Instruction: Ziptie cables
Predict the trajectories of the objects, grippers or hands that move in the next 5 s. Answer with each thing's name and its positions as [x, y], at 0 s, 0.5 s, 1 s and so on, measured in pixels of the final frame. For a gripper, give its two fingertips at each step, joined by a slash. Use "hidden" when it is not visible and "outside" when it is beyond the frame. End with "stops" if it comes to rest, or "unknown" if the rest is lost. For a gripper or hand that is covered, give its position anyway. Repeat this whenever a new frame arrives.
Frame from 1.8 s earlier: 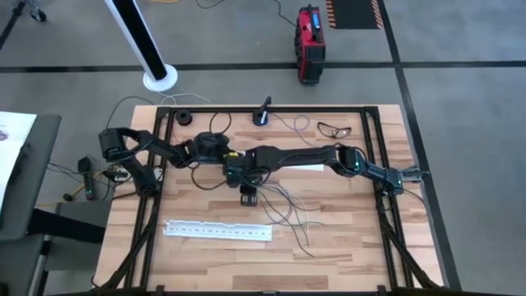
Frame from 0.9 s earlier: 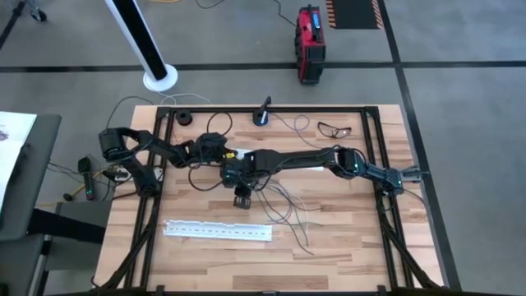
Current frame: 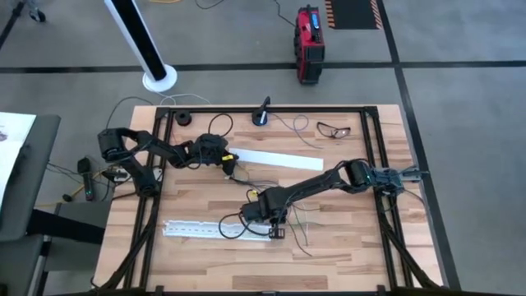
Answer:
bundle of coloured wires: [279, 206] [279, 196] [279, 186] [279, 180] stops
left gripper: [228, 177]/[231, 176] [231, 174]/[234, 173] [235, 172]/[238, 170] [238, 171]/[241, 169] [240, 172]/[243, 170] [239, 170]/[242, 169] [240, 171]/[243, 169] [238, 171]/[242, 169] [232, 173]/[237, 171] [222, 177]/[228, 174] [224, 198]/[231, 197]
right gripper: [258, 207]/[263, 209] [253, 193]/[259, 194] [249, 179]/[254, 180] [245, 171]/[251, 171] [242, 173]/[248, 173] [238, 173]/[245, 173] [240, 177]/[247, 176] [242, 175]/[249, 175] [247, 179]/[253, 180] [251, 190]/[258, 191] [247, 199]/[253, 202]

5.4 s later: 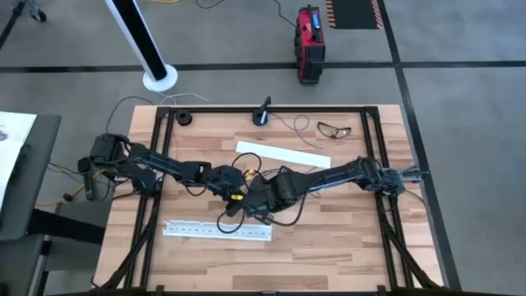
left gripper: [226, 215]/[233, 215] [221, 212]/[229, 211] [217, 208]/[226, 208] [214, 206]/[225, 206] [216, 205]/[225, 204] [219, 206]/[227, 206] [222, 210]/[230, 210] [222, 220]/[228, 219] [225, 219]/[229, 219] [227, 219]/[231, 219] [229, 219]/[232, 219]
right gripper: [244, 206]/[249, 210] [241, 203]/[245, 207] [237, 200]/[241, 204] [235, 199]/[239, 202] [239, 198]/[243, 201] [245, 194]/[249, 197] [247, 191]/[251, 193] [249, 187]/[253, 189] [250, 184]/[254, 186] [251, 181]/[255, 184] [252, 174]/[257, 177]

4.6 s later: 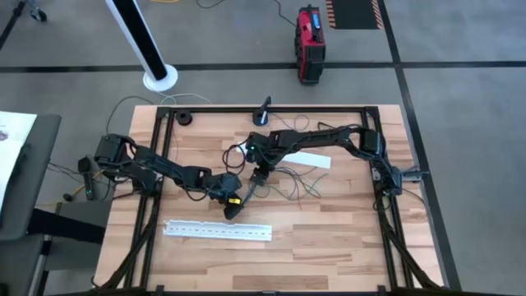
left gripper: [228, 219]/[231, 219] [229, 219]/[232, 219] [230, 219]/[233, 219] [230, 219]/[233, 219] [230, 219]/[233, 219] [230, 219]/[233, 219] [230, 220]/[233, 220] [229, 220]/[233, 220] [233, 214]/[237, 214] [237, 205]/[240, 205] [239, 203]/[242, 203]
right gripper: [251, 181]/[256, 183] [252, 172]/[258, 175] [251, 168]/[258, 171] [249, 181]/[254, 183] [251, 182]/[255, 184] [253, 179]/[257, 181] [259, 175]/[262, 177] [267, 172]/[271, 173] stops

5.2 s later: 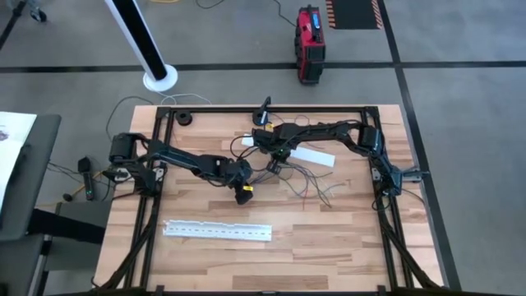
bundle of coloured wires: [289, 180] [289, 180] [286, 180] [283, 179] [282, 179] [281, 178] stops
left gripper: [239, 204]/[242, 204] [239, 203]/[242, 203] [232, 205]/[235, 205] [227, 206]/[230, 206] [226, 206]/[229, 206] [225, 205]/[228, 205] [223, 204]/[227, 204] [227, 198]/[232, 198] [236, 181]/[241, 180] [240, 164]/[243, 163] [239, 164]/[242, 164]
right gripper: [270, 169]/[274, 171] [271, 169]/[274, 171] [275, 170]/[279, 172] [280, 171]/[283, 172] [282, 172]/[286, 173] [282, 170]/[285, 172] [281, 168]/[285, 169] [280, 162]/[285, 165] [284, 150]/[292, 153] [295, 150]/[304, 150] [297, 157]/[305, 157]

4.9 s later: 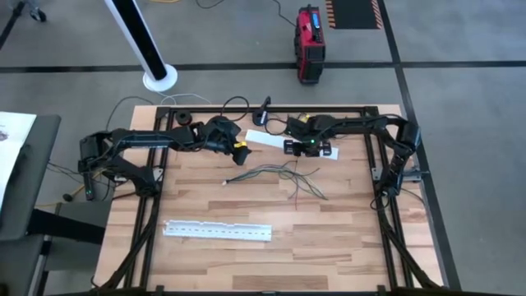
bundle of coloured wires: [279, 177] [279, 177] [279, 177] [279, 177] [278, 177] [276, 176] [273, 174] [269, 173] [265, 173] [264, 173] [261, 172]
black zip tie: [294, 164] [294, 164] [294, 164] [293, 164] [291, 164] [287, 162] [283, 159] [278, 157] [273, 156] [271, 156] [265, 154]
left gripper: [239, 164]/[242, 164] [239, 164]/[242, 164] [239, 164]/[242, 164] [239, 164]/[242, 164] [241, 162]/[244, 161] [254, 162]/[256, 160] [272, 162]/[273, 159] [269, 153]/[270, 151] [269, 152]/[271, 149] [270, 151]/[271, 149] [264, 147]/[265, 145]
right gripper: [297, 156]/[306, 156] [296, 158]/[301, 158] [295, 158]/[299, 158] [294, 158]/[298, 158] [290, 157]/[294, 157] [285, 155]/[289, 155] [280, 149]/[283, 149] [275, 147]/[278, 147] [271, 146]/[274, 146] [270, 146]/[273, 146] [265, 141]/[268, 141]

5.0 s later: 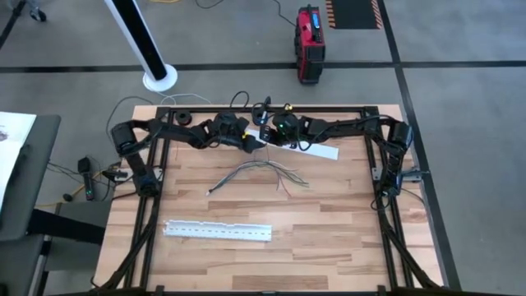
bundle of coloured wires: [261, 172] [261, 171] [261, 171] [265, 170] [263, 170] [261, 169] [261, 169] [259, 168] [258, 165] [264, 163] [274, 164]
black zip tie: [265, 154] [263, 153] [262, 152] [264, 149] [263, 148] [263, 147] [262, 147] [259, 143] [257, 137] [260, 133] [265, 133]
left gripper: [264, 147]/[265, 145] [262, 145]/[263, 142] [260, 143]/[261, 141] [263, 142]/[265, 140] [255, 149]/[263, 140] [252, 153]/[262, 140] [254, 154]/[262, 140] [254, 155]/[260, 142] [253, 159]/[259, 147] [255, 164]/[260, 151] [259, 167]/[265, 152]
right gripper: [265, 141]/[268, 141] [263, 141]/[266, 141] [261, 139]/[265, 139] [261, 136]/[264, 136] [260, 135]/[263, 135] [260, 135]/[263, 135] [260, 135]/[263, 135] [258, 131]/[261, 131] [258, 118]/[260, 120] [264, 104]/[266, 106] [271, 93]/[272, 97]

